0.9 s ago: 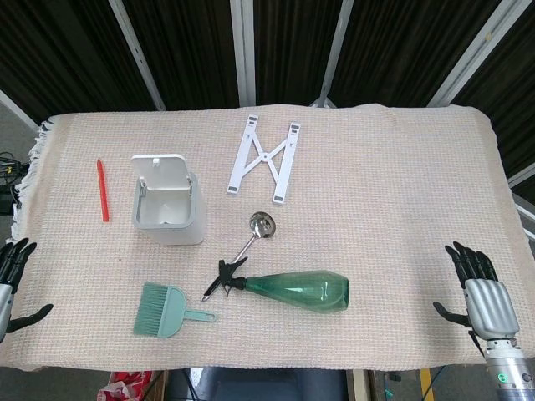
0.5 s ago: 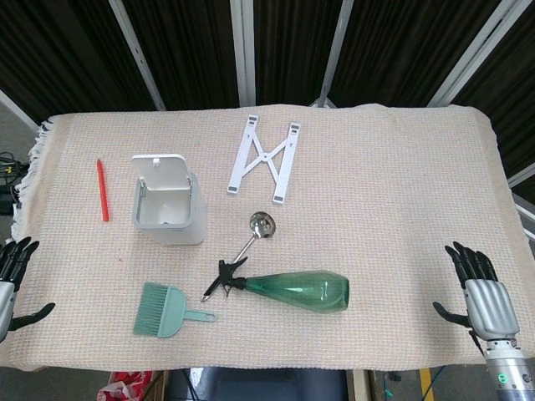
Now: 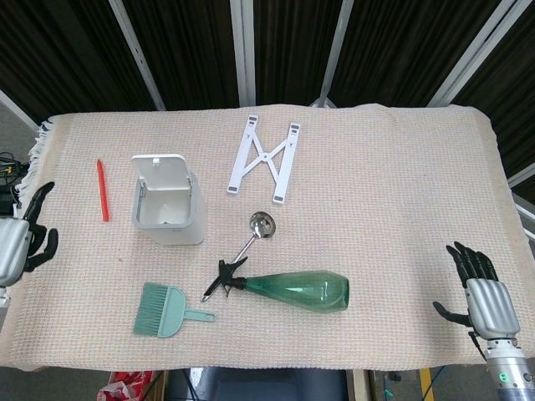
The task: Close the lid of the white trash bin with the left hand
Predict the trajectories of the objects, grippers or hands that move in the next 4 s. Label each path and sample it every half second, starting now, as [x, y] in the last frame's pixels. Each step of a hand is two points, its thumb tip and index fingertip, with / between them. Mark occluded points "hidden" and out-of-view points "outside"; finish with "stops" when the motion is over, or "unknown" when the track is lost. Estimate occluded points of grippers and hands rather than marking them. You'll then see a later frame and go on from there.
white trash bin lid: [162, 172] [162, 172] [162, 172] [162, 175] [163, 186] [164, 195] [165, 200] stops
left robot hand: [53, 230]/[53, 183] [89, 178]/[99, 139] [142, 165]/[154, 139] [156, 176]/[169, 159] [154, 200]/[169, 185] [149, 217]/[164, 202] [147, 227]/[162, 213] [150, 224]/[165, 206] [152, 220]/[167, 194]
right robot hand: [434, 302]/[447, 246] [440, 302]/[456, 245] stops

